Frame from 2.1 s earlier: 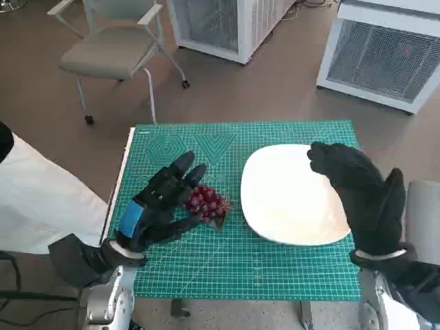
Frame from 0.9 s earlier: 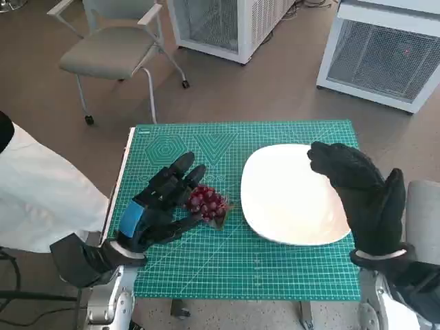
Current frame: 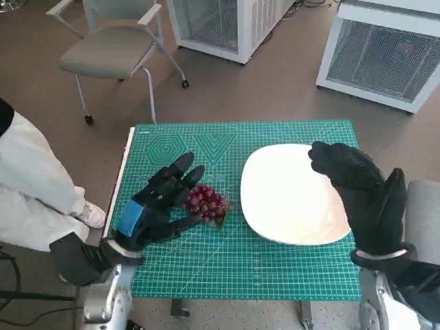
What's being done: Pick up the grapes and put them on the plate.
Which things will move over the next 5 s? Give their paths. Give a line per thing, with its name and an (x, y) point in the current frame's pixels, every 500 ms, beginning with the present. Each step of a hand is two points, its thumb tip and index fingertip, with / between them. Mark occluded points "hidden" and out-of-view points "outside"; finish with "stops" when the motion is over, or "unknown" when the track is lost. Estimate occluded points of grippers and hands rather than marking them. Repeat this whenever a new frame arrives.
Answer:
left black-gloved robot hand: (199, 217)/(203, 168) (188, 214)/(192, 154) (186, 218)/(203, 160) (193, 218)/(212, 164) (197, 217)/(215, 172) (201, 215)/(217, 180) (201, 214)/(216, 182) (201, 214)/(215, 180) (200, 213)/(215, 177) (200, 211)/(214, 187) (199, 208)/(211, 192)
right black-gloved robot hand: (398, 170)/(316, 144) (399, 171)/(316, 145) (399, 174)/(318, 148) (404, 175)/(321, 147) stops

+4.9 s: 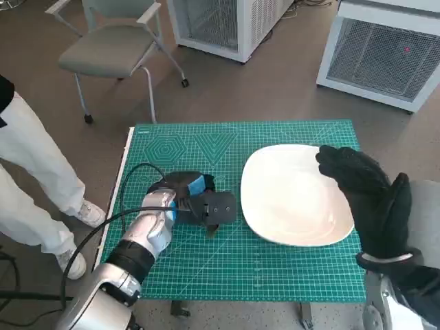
bunch of red grapes: (190, 207) (190, 206) (188, 193) (187, 171) (191, 168) (217, 174) (266, 175) (278, 177) (290, 180) (295, 177) (298, 198)
left black-gloved robot hand: (199, 208)/(211, 192) (199, 207)/(212, 191) (199, 196)/(213, 179) (197, 179)/(211, 152) (199, 178)/(214, 148) (225, 183)/(239, 153) (275, 184)/(293, 158) (292, 185)/(312, 158) (309, 185)/(331, 159) (315, 183)/(338, 155) (319, 192)/(350, 148)
right black-gloved robot hand: (403, 174)/(323, 148) (402, 173)/(322, 148) (402, 173)/(322, 146) (403, 172)/(323, 145) (404, 172)/(324, 146) (411, 178)/(328, 149) (426, 191)/(340, 155) (432, 197)/(348, 156) (439, 202)/(355, 157) stops

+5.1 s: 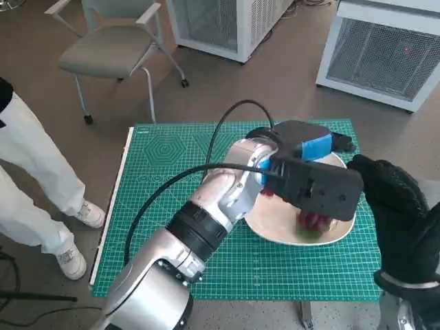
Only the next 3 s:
left black-gloved robot hand: (320, 195)/(353, 146) (317, 200)/(349, 140) (281, 197)/(299, 140) (244, 195)/(248, 140) (219, 195)/(215, 142) (210, 201)/(208, 148) (201, 206)/(201, 153)
right black-gloved robot hand: (439, 202)/(355, 157) (439, 195)/(353, 156) (439, 192)/(354, 154) (439, 190)/(354, 152) (438, 186)/(352, 149) (433, 179)/(346, 145) (428, 171)/(340, 140)

